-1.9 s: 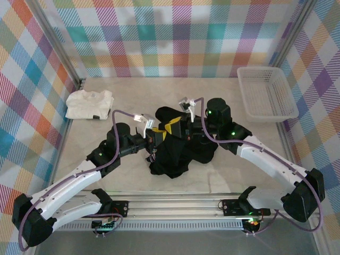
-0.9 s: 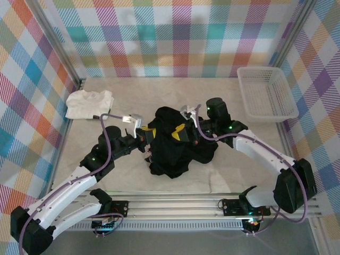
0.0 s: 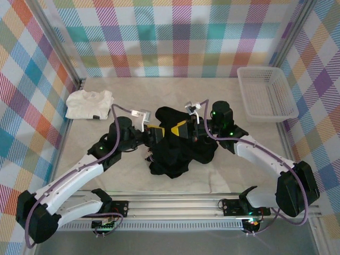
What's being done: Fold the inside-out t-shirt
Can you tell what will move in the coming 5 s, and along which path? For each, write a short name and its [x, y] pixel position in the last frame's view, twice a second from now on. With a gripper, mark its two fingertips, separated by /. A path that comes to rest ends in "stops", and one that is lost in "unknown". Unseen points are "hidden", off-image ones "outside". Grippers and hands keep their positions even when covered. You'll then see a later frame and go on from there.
robot's left gripper: [160, 129]/[164, 130] [163, 134]/[163, 135] [155, 132]/[155, 132] [144, 131]/[152, 134] [152, 127]/[160, 131] [153, 125]/[153, 125] [141, 125]/[141, 125] [153, 142]/[153, 142] [149, 130]/[157, 134] [160, 135]/[161, 135] [156, 129]/[157, 130]
robot's right gripper: [172, 130]/[172, 130] [178, 129]/[178, 129] [176, 130]/[176, 130] [172, 130]/[172, 130] [172, 130]/[172, 130] [177, 129]/[177, 129] [179, 130]/[179, 130] [177, 133]/[177, 133] [177, 139]/[177, 139] [180, 138]/[180, 138] [185, 141]/[189, 138]

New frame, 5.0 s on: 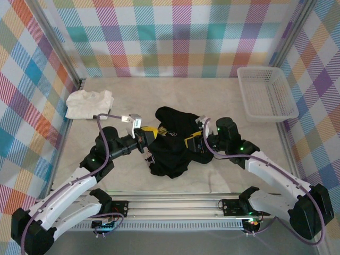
robot's left gripper: [157, 129]/[157, 130] [159, 127]/[160, 127] [158, 128]/[158, 128] [143, 124]/[146, 124] [136, 139]/[146, 137] [149, 140]/[155, 139] [152, 134]/[152, 134] [156, 143]/[156, 143] [163, 144]/[165, 147] [151, 137]/[159, 142] [150, 140]/[160, 144]
robot's right gripper: [185, 141]/[189, 138] [169, 156]/[178, 146] [168, 141]/[172, 137] [164, 134]/[164, 134] [162, 127]/[162, 127] [163, 127]/[163, 127] [170, 126]/[170, 126] [180, 123]/[180, 123] [174, 130]/[174, 130] [176, 134]/[176, 134] [180, 137]/[180, 137]

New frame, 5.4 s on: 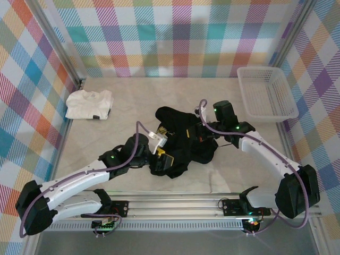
robot's left gripper: [165, 153]/[173, 159] [179, 151]/[183, 164] [185, 146]/[186, 160] [188, 144]/[188, 154] [184, 141]/[184, 141] [173, 137]/[177, 146] [166, 137]/[166, 137] [154, 133]/[159, 137] [174, 139]/[184, 145] [173, 141]/[181, 144] [173, 140]/[175, 141]
robot's right gripper: [186, 133]/[186, 133] [185, 130]/[185, 130] [182, 128]/[182, 128] [181, 127]/[181, 127] [181, 127]/[181, 127] [181, 122]/[181, 122] [178, 122]/[179, 122] [173, 127]/[173, 127] [171, 125]/[171, 125] [170, 122]/[170, 122] [170, 121]/[170, 121]

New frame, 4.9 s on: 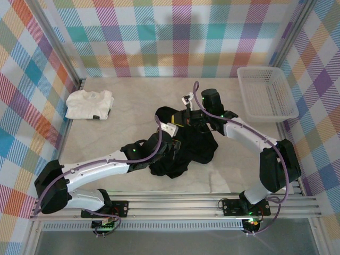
black t-shirt with floral print: [182, 142] [182, 142] [182, 142] [182, 142] [182, 142] [181, 142] [179, 142] [176, 141] [166, 129] [159, 129] [156, 138]
robot's left gripper: [173, 140]/[177, 142] [170, 140]/[173, 141] [167, 143]/[171, 145] [168, 142]/[170, 143] [169, 140]/[169, 140] [148, 130]/[148, 130] [138, 126]/[138, 126] [119, 120]/[119, 120] [104, 104]/[104, 103] [66, 75]/[67, 75] [89, 109]/[89, 109]
robot's right gripper: [170, 121]/[170, 121] [170, 120]/[170, 120] [171, 118]/[171, 118] [171, 119]/[171, 119] [171, 120]/[171, 120] [174, 122]/[178, 123] [175, 128]/[182, 125] [196, 118]/[207, 118] [204, 108]/[204, 108] [231, 95]/[231, 95] [210, 139]/[211, 139]

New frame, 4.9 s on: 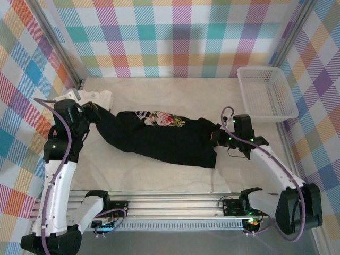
black t-shirt with floral print: [156, 138] [157, 138] [157, 138] [155, 136] [155, 135] [155, 135] [155, 135] [155, 135] [159, 129] [150, 123] [145, 123]
robot's left gripper: [90, 104]/[91, 104] [94, 117]/[94, 117] [96, 117]/[96, 117] [90, 115]/[90, 115] [91, 114]/[91, 114] [92, 113]/[92, 113] [92, 113]/[92, 113] [93, 113]/[93, 113] [92, 112]/[92, 112] [41, 78]/[41, 78] [50, 56]/[50, 56]
robot's right gripper: [212, 136]/[213, 136] [211, 141]/[217, 142] [208, 141]/[208, 141] [204, 119]/[204, 119] [207, 133]/[213, 135] [204, 136]/[210, 137] [204, 135]/[208, 136] [205, 139]/[208, 139] [208, 122]/[208, 122] [243, 76]/[243, 76] [248, 63]/[248, 63]

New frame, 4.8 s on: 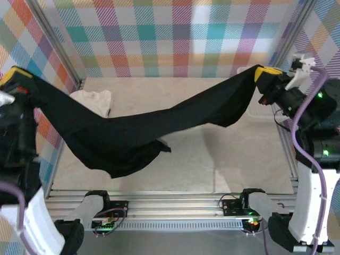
black t-shirt with floral print: [134, 124] [167, 121] [144, 95] [147, 104] [154, 119] [160, 133] [160, 133] [160, 133] [157, 133] [155, 133] [154, 133]
robot's left gripper: [19, 67]/[19, 67] [66, 47]/[66, 47] outside outside [87, 31]/[87, 31] [108, 48]/[122, 44] [179, 118]/[190, 127] [209, 145]/[213, 155] [195, 147]/[195, 148] [182, 146]/[182, 146] [184, 146]/[184, 146]
robot's right gripper: [258, 68]/[258, 68] [242, 57]/[242, 57] [276, 66]/[276, 66] [280, 54]/[280, 54] [231, 44]/[231, 44] [215, 76]/[223, 76] [225, 139]/[234, 143] [228, 140]/[234, 143] [216, 131]/[216, 131] [203, 131]/[210, 132] [194, 144]/[201, 145]

